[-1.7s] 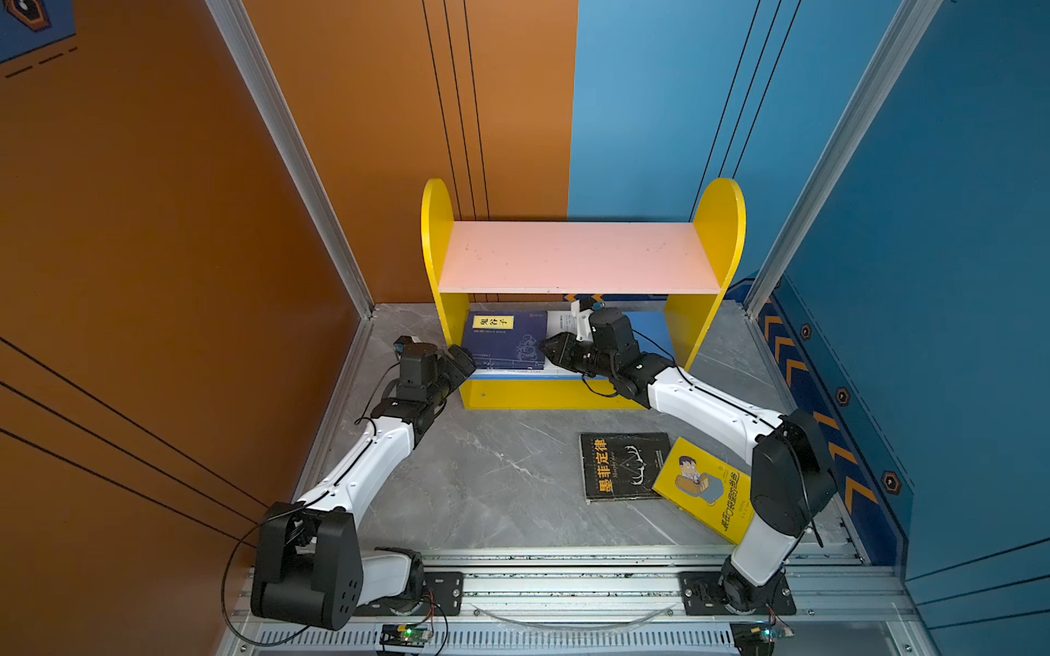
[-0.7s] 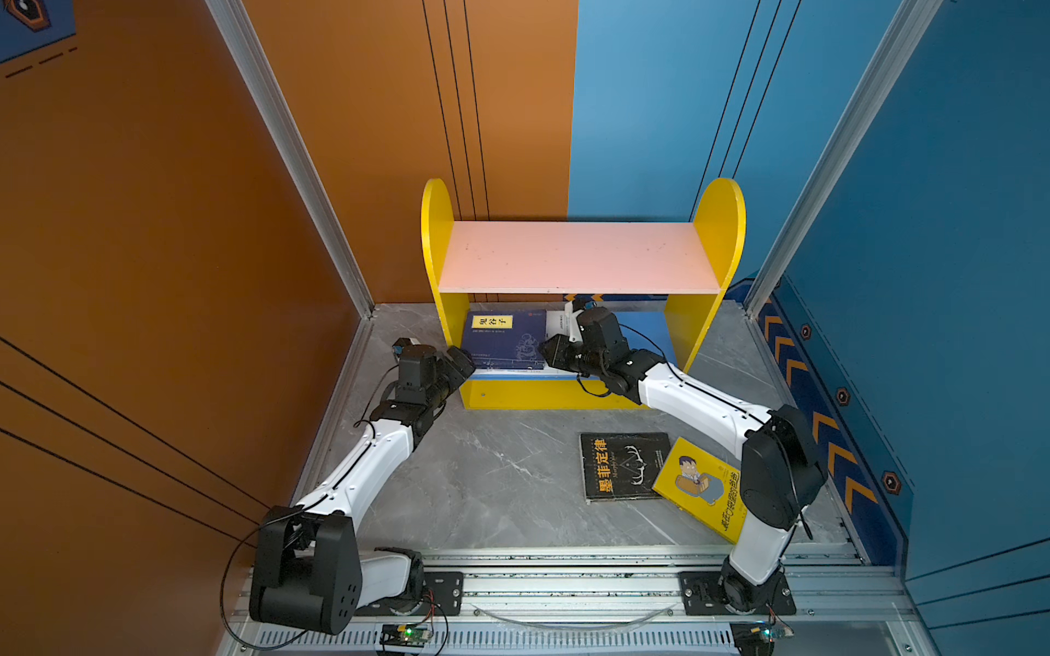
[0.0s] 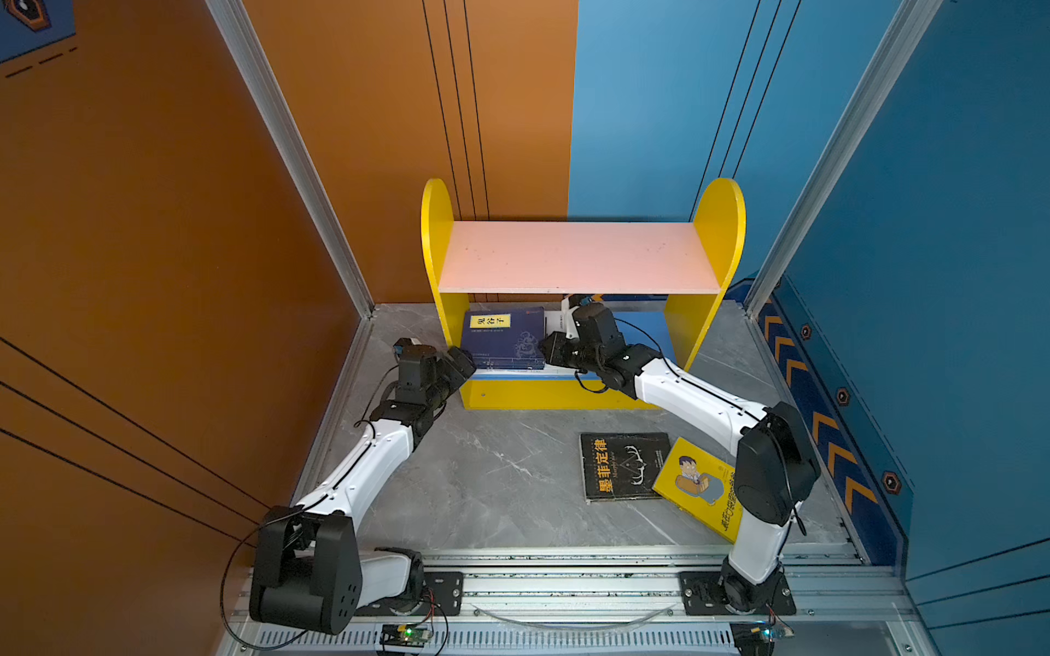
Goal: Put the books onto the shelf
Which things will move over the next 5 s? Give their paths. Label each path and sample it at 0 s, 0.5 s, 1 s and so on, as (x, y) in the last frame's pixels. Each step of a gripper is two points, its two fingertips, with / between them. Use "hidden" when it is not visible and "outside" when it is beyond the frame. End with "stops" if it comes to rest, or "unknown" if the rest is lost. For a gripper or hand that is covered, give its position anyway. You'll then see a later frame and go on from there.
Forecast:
robot's left gripper: (443, 381)/(470, 355) (448, 384)/(473, 359) (451, 369)/(481, 356) (502, 420)/(536, 418) (557, 449)/(591, 457) (627, 452)/(658, 470) (655, 465)/(683, 486) (664, 472)/(685, 487) (666, 467)/(682, 472) (663, 464)/(682, 469) (659, 457)/(678, 460)
robot's right gripper: (538, 345)/(544, 346) (536, 343)/(546, 345) (565, 349)/(587, 352) (603, 397)/(635, 404) (662, 423)/(698, 446) (727, 445)/(754, 485) (734, 461)/(758, 504) (729, 447)/(751, 485) (725, 443)/(746, 480) (757, 478)/(779, 525) (729, 472)/(750, 514)

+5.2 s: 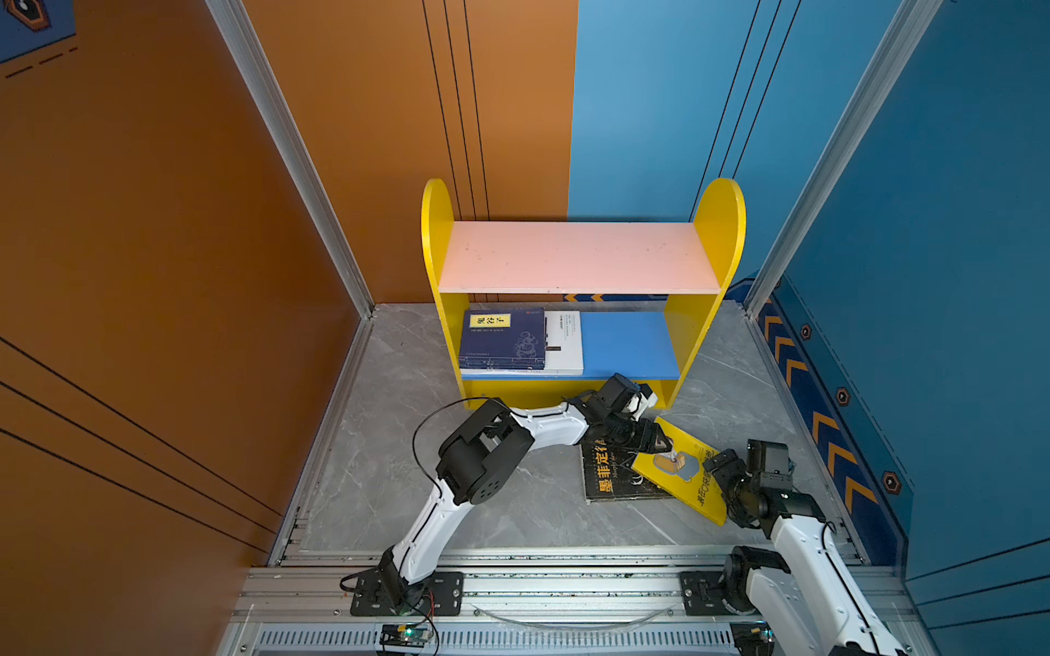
yellow book: (686, 469) (678, 462) (669, 455) (648, 408) (633, 361) (633, 345) (636, 341) (635, 343) stops
robot's left gripper: (652, 448)/(672, 451) (648, 451)/(660, 451) (654, 445)/(658, 446) (624, 399)/(628, 399) (597, 358)/(601, 357) (607, 343)/(611, 341) (609, 338)/(615, 335) (594, 340)/(616, 333) (589, 344)/(621, 341) (587, 348)/(621, 350) (588, 368)/(621, 372)
robot's right gripper: (707, 463)/(729, 501) (701, 454)/(723, 491) (700, 449)/(720, 487) (701, 419)/(714, 453) (700, 414)/(711, 447) (701, 415)/(712, 448) (701, 415)/(712, 449) (701, 415)/(713, 448) (698, 407)/(715, 437) (683, 390)/(710, 413) (674, 383)/(702, 404)

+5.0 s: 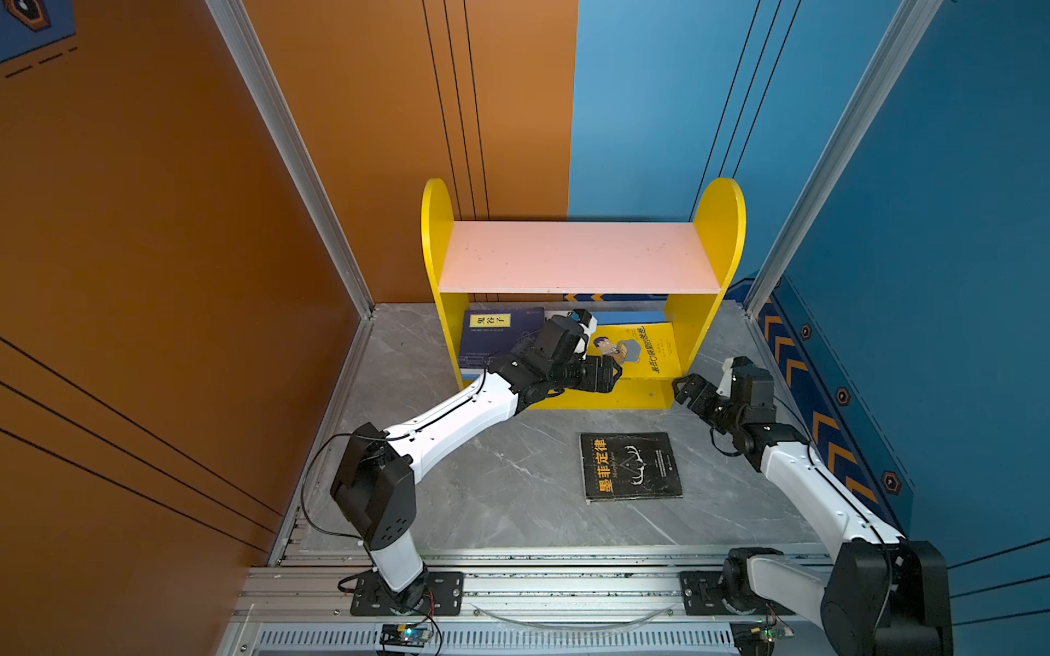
robot's left gripper: (588, 368)/(621, 372) (597, 378)/(629, 381) (604, 385)/(638, 387) (604, 385)/(638, 386) (606, 382)/(640, 382) (605, 382)/(639, 382) (603, 381)/(637, 381) (589, 412)/(623, 417) (582, 455)/(610, 461) (582, 457)/(605, 461) (597, 445)/(604, 446)
robot's right gripper: (674, 383)/(702, 404) (671, 381)/(699, 401) (670, 382)/(698, 402) (669, 382)/(697, 402) (669, 379)/(697, 399) (670, 375)/(697, 396) (679, 373)/(708, 394) (670, 410)/(699, 432) (663, 442)/(692, 465) (650, 452)/(679, 472) (646, 444)/(674, 463)

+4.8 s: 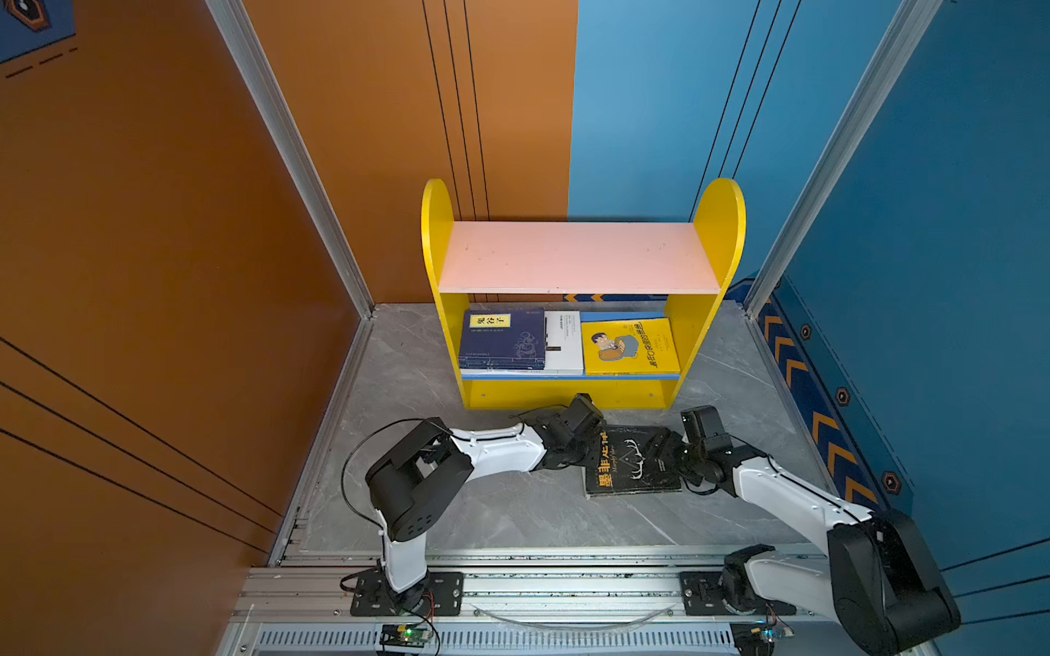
black book: (632, 459) (633, 453) (628, 428) (635, 421) (640, 417) (651, 418) (646, 406) (631, 378) (631, 341) (628, 327) (629, 323)
robot's left gripper: (590, 452)/(602, 453) (599, 442)/(604, 442) (599, 421)/(603, 420) (609, 410)/(612, 407) (614, 411)/(617, 409) (603, 419)/(621, 405) (576, 394)/(604, 386) (534, 372)/(569, 367) (556, 374)/(584, 367) (576, 365)/(597, 350) (593, 342)/(600, 337)
robot's right gripper: (647, 445)/(675, 464) (647, 442)/(675, 462) (663, 426)/(680, 456) (658, 434)/(665, 464) (662, 421)/(663, 438) (669, 416)/(670, 421) (675, 408)/(675, 413) (656, 372)/(655, 377) (651, 336)/(649, 340) (650, 325)/(648, 329) (648, 321)/(647, 325)

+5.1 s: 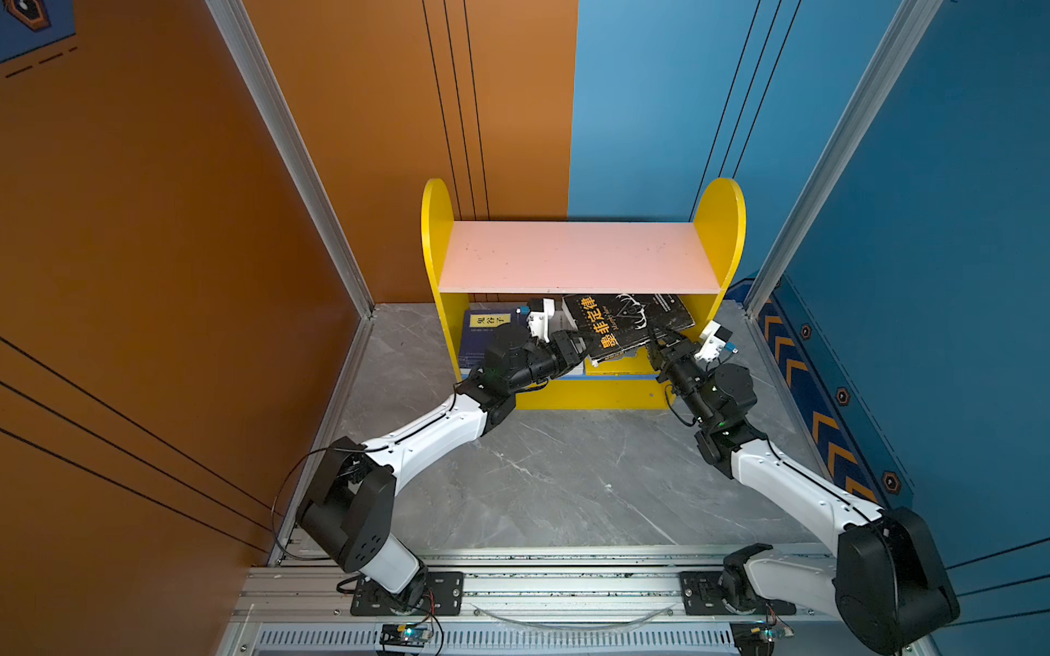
black book: (630, 323) (632, 328) (630, 332) (630, 332) (631, 333) (633, 334) (632, 339) stops
robot's right gripper: (649, 322)/(647, 326) (668, 340)/(675, 363) (690, 350)/(714, 378) (675, 353)/(705, 378) (667, 351)/(699, 375) stops

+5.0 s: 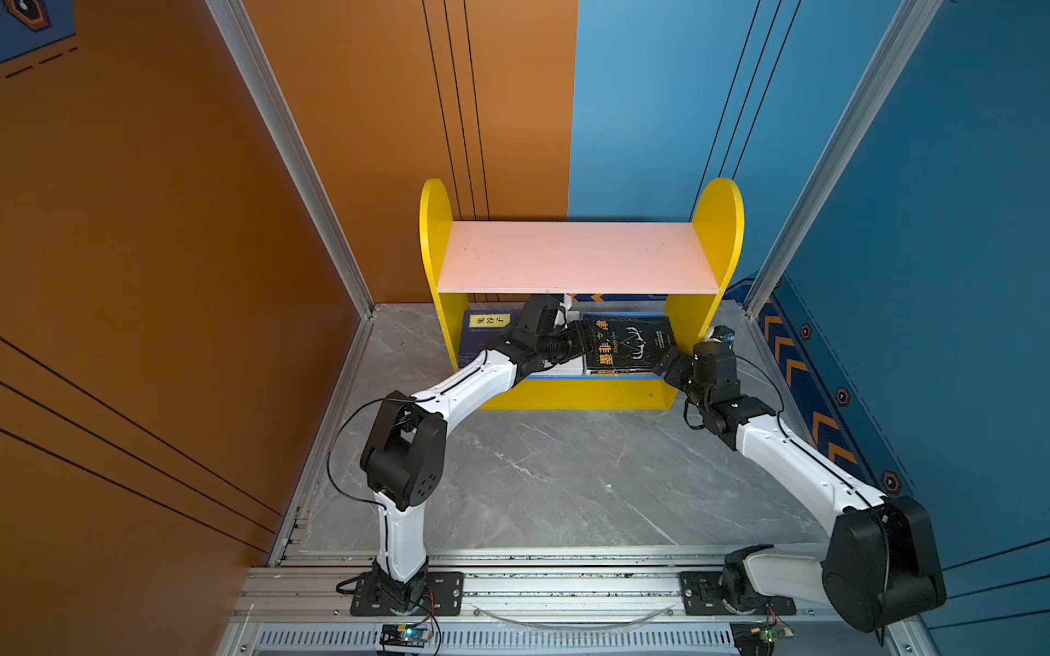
robot's left gripper: (587, 345)/(609, 335) (591, 340)/(612, 330) (591, 340)/(612, 330) (591, 339)/(612, 328) (591, 335)/(611, 325) (591, 336)/(611, 325) (574, 339)/(605, 328) (573, 341)/(605, 338) (572, 365)/(602, 374) (473, 379)/(514, 381) (393, 413)/(436, 404)
robot's right gripper: (659, 352)/(695, 370) (656, 361)/(693, 376) (639, 379)/(676, 385) (640, 376)/(676, 384) (639, 372)/(674, 382) (640, 371)/(676, 382) (666, 372)/(706, 387) (722, 381)/(763, 405) (723, 392)/(764, 417) (720, 405)/(761, 431) (706, 409)/(749, 429)

